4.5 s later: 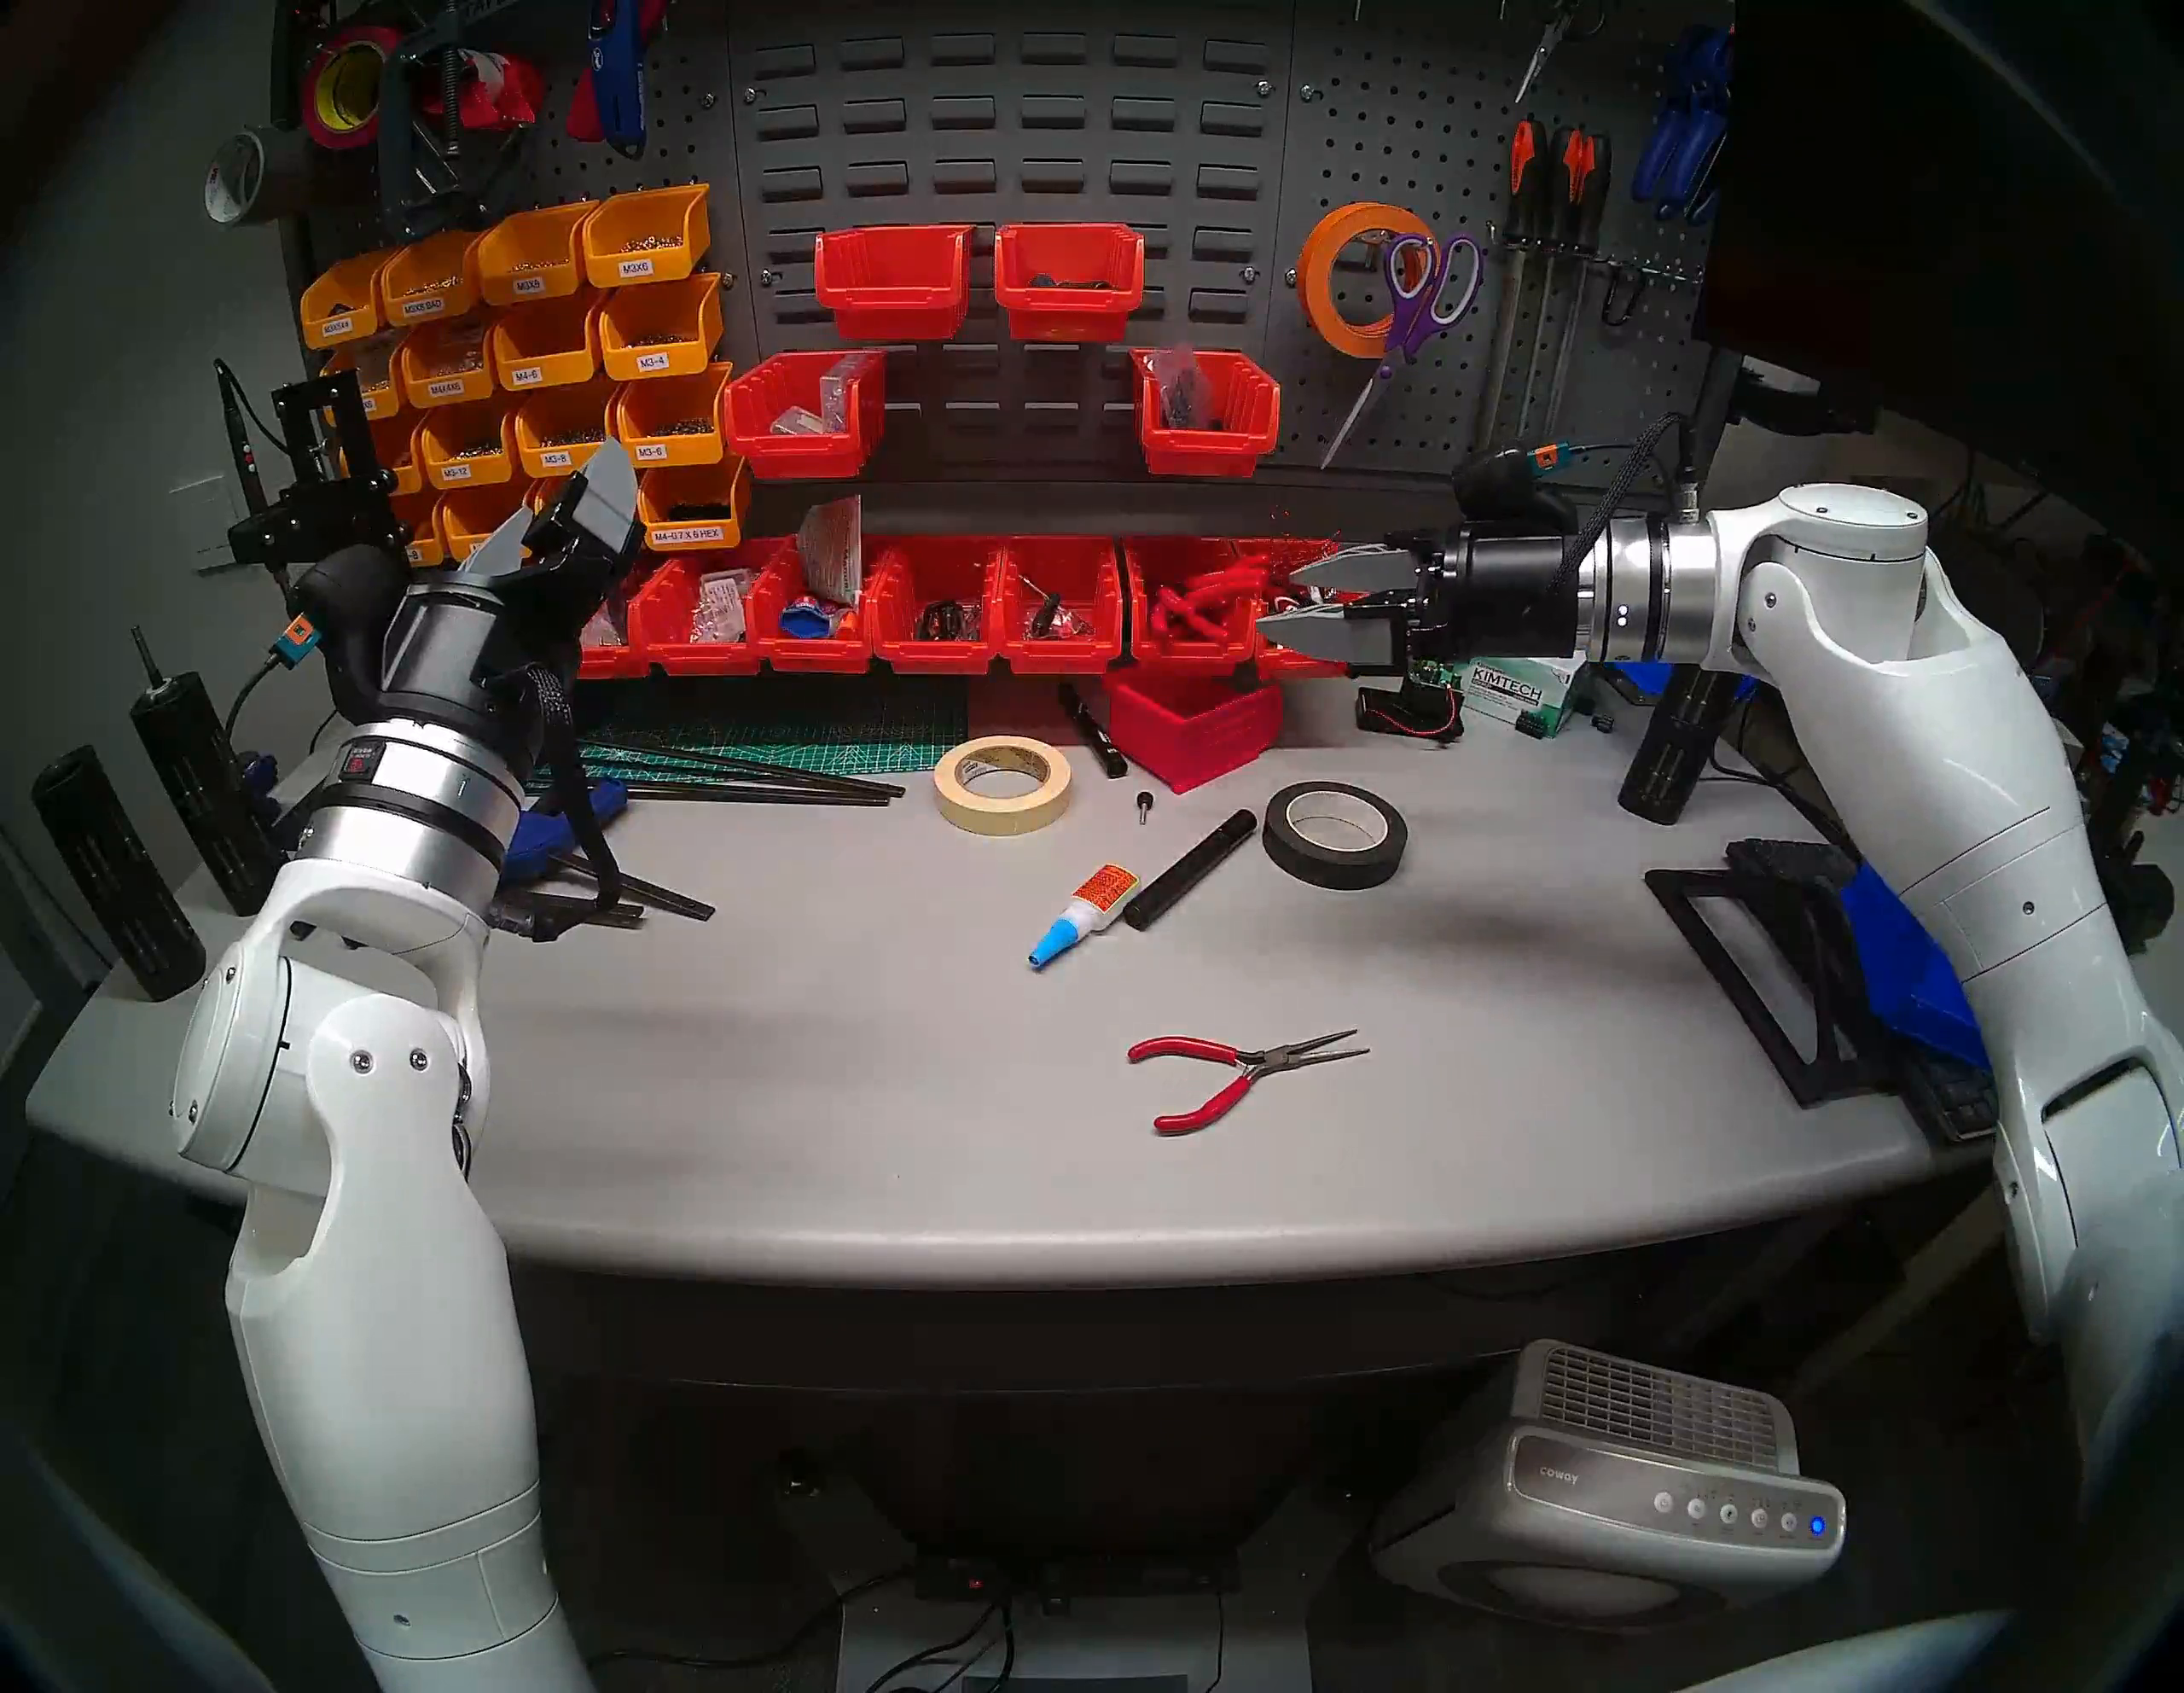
robot's left gripper: (498, 561)/(585, 498) (505, 562)/(593, 500) (509, 555)/(597, 494) (482, 529)/(571, 468) (555, 613)/(643, 572) (546, 675)/(642, 650) stops
robot's right gripper: (1365, 583)/(1340, 626) (1324, 603)/(1295, 667) (1341, 603)/(1293, 678) (1385, 578)/(1314, 644) (1454, 574)/(1360, 620) (1482, 605)/(1379, 638) (1487, 605)/(1383, 636) (1488, 604)/(1384, 635) (1429, 648)/(1330, 683) (1319, 707)/(1232, 735) (1258, 739)/(1176, 758)

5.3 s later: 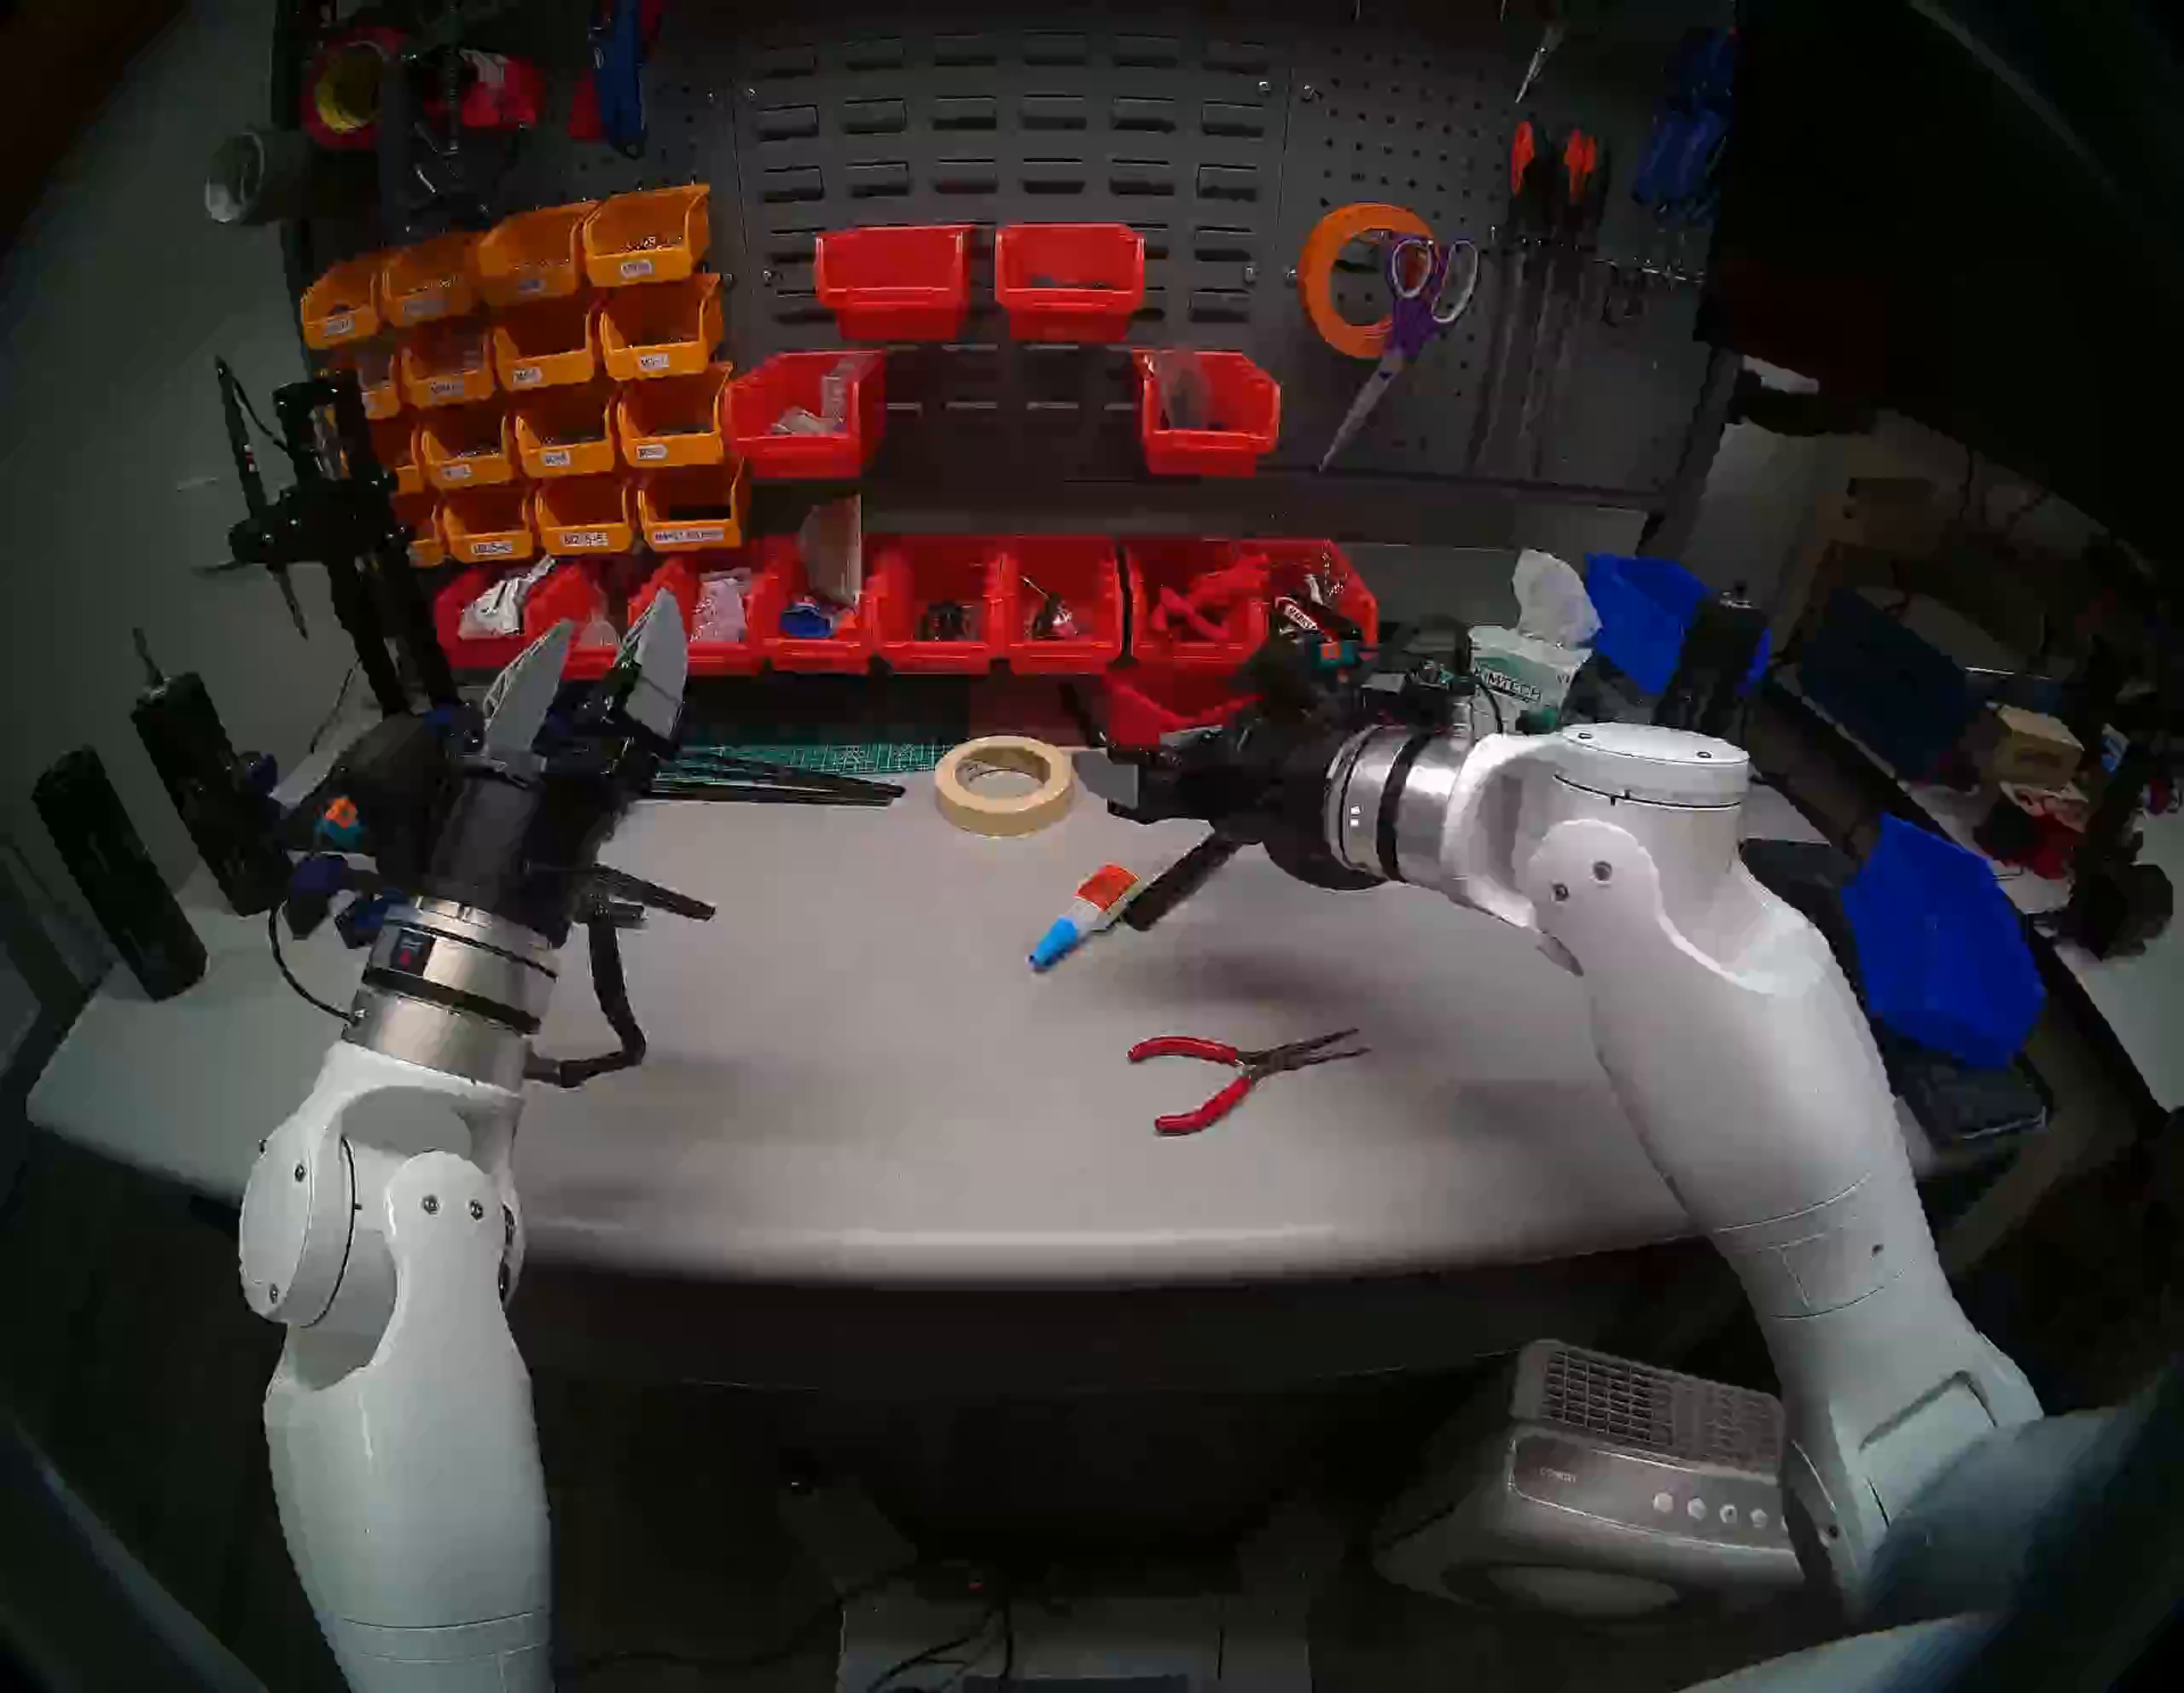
robot's right gripper: (1213, 752)/(1132, 770) (1153, 768)/(1071, 783) (1164, 753)/(1083, 765) (1133, 774)/(1055, 793) (1144, 763)/(1068, 784) (1150, 764)/(1075, 782) (1137, 755)/(1061, 772) (1114, 761)/(1040, 784) (1113, 758)/(1040, 783) (1101, 763)/(1038, 787) (1107, 780)/(1043, 811)

